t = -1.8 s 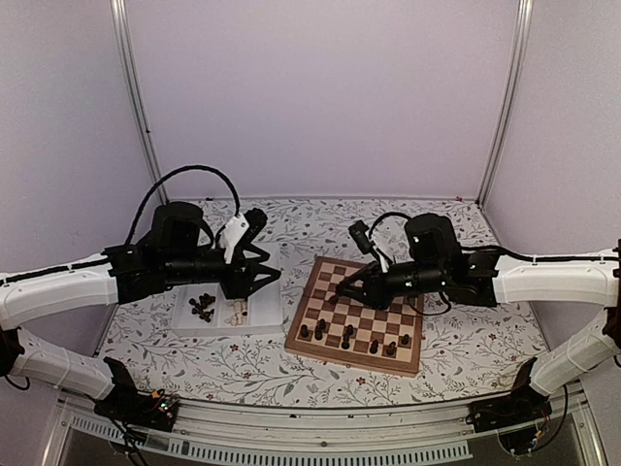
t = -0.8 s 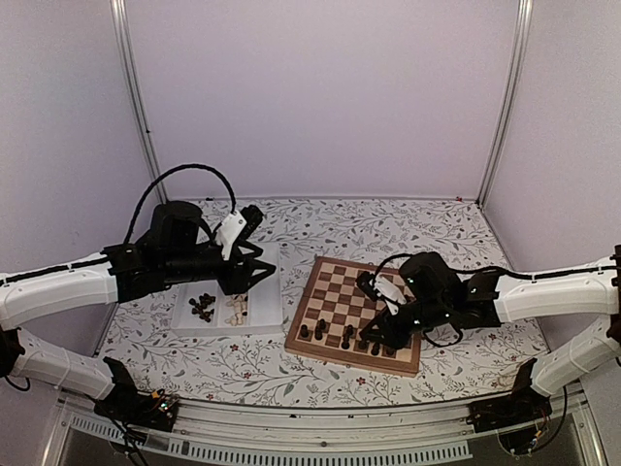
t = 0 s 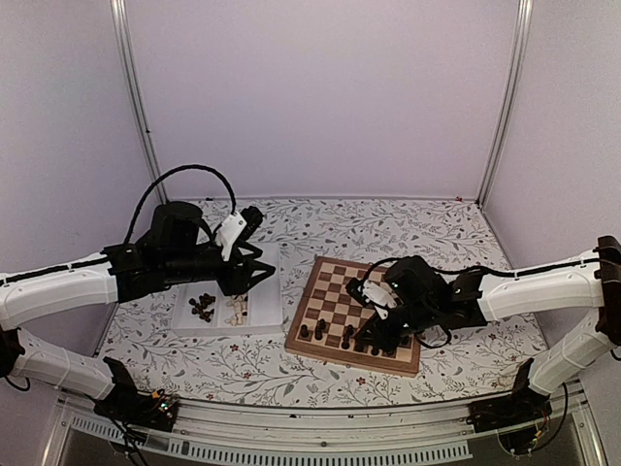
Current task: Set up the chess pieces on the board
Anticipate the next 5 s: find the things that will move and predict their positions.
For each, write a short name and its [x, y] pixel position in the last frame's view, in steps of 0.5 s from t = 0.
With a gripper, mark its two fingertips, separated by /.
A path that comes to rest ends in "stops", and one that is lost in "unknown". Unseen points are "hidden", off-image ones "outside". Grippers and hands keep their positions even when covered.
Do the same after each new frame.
dark chess rook: [207, 300] [207, 300] [207, 300] [207, 300] [207, 300] [207, 300] [205, 301] [208, 288] [215, 262] [255, 256] [281, 257]
robot's left gripper: [261, 254]/[274, 271] [261, 254]/[274, 271] [200, 263]/[219, 266] [190, 299]/[207, 299] [198, 286]/[215, 288] [197, 296]/[213, 299] [197, 303]/[208, 305] [202, 298]/[208, 299] [209, 254]/[215, 253] [263, 246]/[267, 244] [282, 250]/[285, 248]
robot's right gripper: [357, 339]/[360, 335] [355, 341]/[363, 332] [357, 317]/[368, 305] [359, 322]/[370, 310] [358, 319]/[368, 307] [358, 320]/[368, 307] [357, 321]/[368, 308] [357, 322]/[368, 310] [341, 304]/[353, 292] [300, 258]/[315, 249] [282, 266]/[297, 256]

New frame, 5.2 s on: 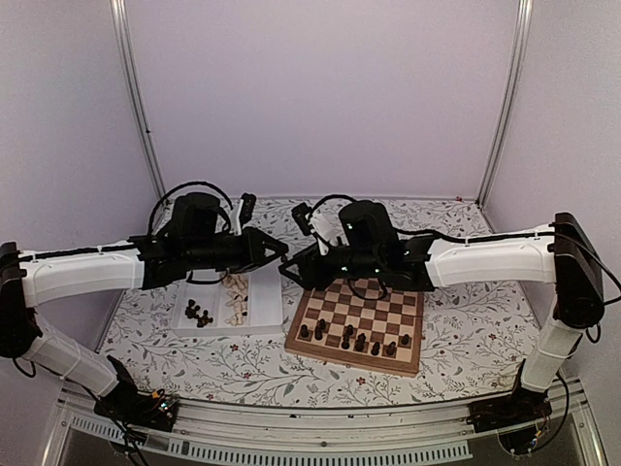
dark chess rook: [284, 257] [289, 262] [294, 277] [310, 319] hidden hidden hidden [315, 281] [324, 287] [320, 287] [335, 285]
robot's left gripper: [283, 251]/[287, 250] [288, 255]/[292, 253] [271, 255]/[282, 265] [285, 309]/[285, 332] [301, 311]/[297, 332] [313, 322]/[309, 336] [310, 312]/[309, 320] [308, 280]/[310, 288] [319, 284]/[320, 291] [318, 284]/[319, 290] [314, 276]/[318, 290]
robot's right gripper: [280, 270]/[294, 260] [284, 265]/[289, 261] [297, 292]/[299, 289] [314, 331]/[314, 328] [314, 339]/[314, 336] [315, 343]/[315, 340] [320, 339]/[321, 330] [343, 297]/[347, 283] [324, 290]/[329, 276] [315, 291]/[318, 280] [317, 282]/[319, 279]

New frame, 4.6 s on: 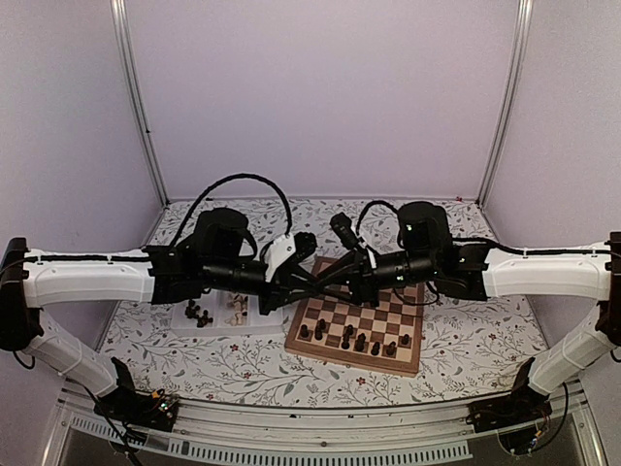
dark chess rook: [319, 286] [337, 285] [358, 296] [383, 324] [407, 351] stops
robot's left gripper: [318, 283]/[319, 290] [313, 273]/[317, 289] [269, 234]/[290, 264] [265, 234]/[287, 261] [264, 234]/[286, 261] [264, 234]/[286, 261] [264, 234]/[286, 261] [264, 234]/[286, 261] [265, 235]/[286, 262] [247, 225]/[274, 242] [190, 272]/[205, 272]
robot's right gripper: [315, 290]/[318, 280] [320, 281]/[321, 278] [374, 294]/[377, 292] [406, 338]/[410, 336] [404, 349]/[408, 347] [402, 351]/[406, 349] [402, 350]/[407, 348] [402, 350]/[407, 347] [400, 351]/[407, 346] [399, 330]/[415, 322] [388, 314]/[403, 305]

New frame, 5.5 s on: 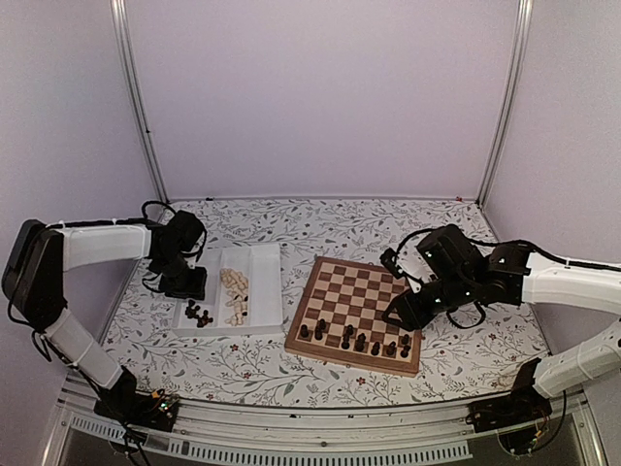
dark chess bishop: [193, 305] [193, 305] [192, 304] [201, 281] [240, 243] [279, 235] [303, 232] [307, 253] [311, 285] [312, 311] hidden
robot's left gripper: [186, 296]/[203, 298] [184, 301]/[198, 303] [187, 301]/[196, 303] [197, 269]/[203, 269] [240, 236]/[244, 234] [286, 223]/[289, 221] [303, 221]/[306, 219] [299, 215]/[309, 215] [293, 280]/[296, 306] [308, 297]/[304, 320] [318, 310]/[314, 321]
robot's right gripper: [383, 318]/[397, 309] [382, 319]/[394, 310] [380, 325]/[393, 316] [374, 319]/[386, 310] [343, 263]/[357, 254] [294, 244]/[308, 233] [294, 243]/[305, 234] [303, 246]/[306, 243] [312, 304]/[313, 301] [317, 322]/[317, 320] [319, 332]/[320, 330]

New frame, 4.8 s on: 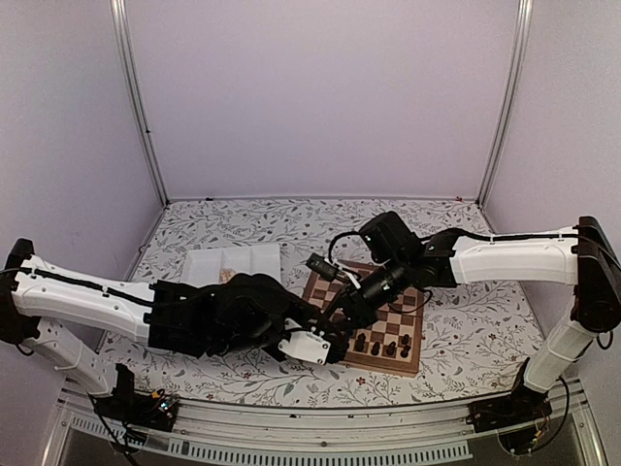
dark chess bishop: hidden hidden hidden [332, 262] [329, 263] [333, 287] [328, 321] [330, 335] stops
robot's left gripper: [317, 309]/[313, 324] [319, 306]/[317, 313] [312, 260]/[315, 268] [326, 264]/[329, 271] [327, 266]/[329, 272] [288, 220]/[305, 242] [263, 205]/[286, 224] [263, 205]/[286, 224] [264, 207]/[286, 226] [265, 209]/[287, 228] [233, 197]/[256, 208]
robot's right gripper: [318, 330]/[319, 328] [321, 332]/[322, 329] [342, 278]/[348, 264] [337, 262]/[345, 251] [327, 266]/[329, 264] [335, 280]/[337, 277] [328, 329]/[330, 326] [328, 339]/[330, 336] [330, 339]/[332, 336] [328, 341]/[333, 333] [325, 322]/[333, 309]

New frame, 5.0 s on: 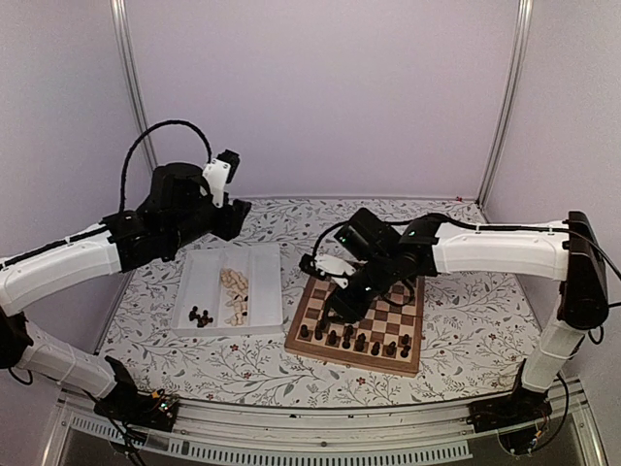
robot's left gripper: [226, 198]/[249, 207] [197, 284]/[210, 285] [189, 308]/[203, 309] [190, 315]/[198, 316] [193, 312]/[198, 312] [204, 270]/[208, 270] [262, 273]/[265, 277] [304, 303]/[306, 308] [314, 299]/[315, 303] [317, 290]/[319, 293] [318, 294]/[320, 298]
robot's right gripper: [326, 318]/[334, 305] [340, 296]/[350, 284] [346, 305]/[356, 292] [345, 305]/[354, 293] [344, 306]/[353, 295] [338, 303]/[348, 292] [319, 284]/[328, 275] [326, 281]/[335, 273] [341, 280]/[352, 272] [344, 283]/[356, 275] [345, 284]/[356, 276]

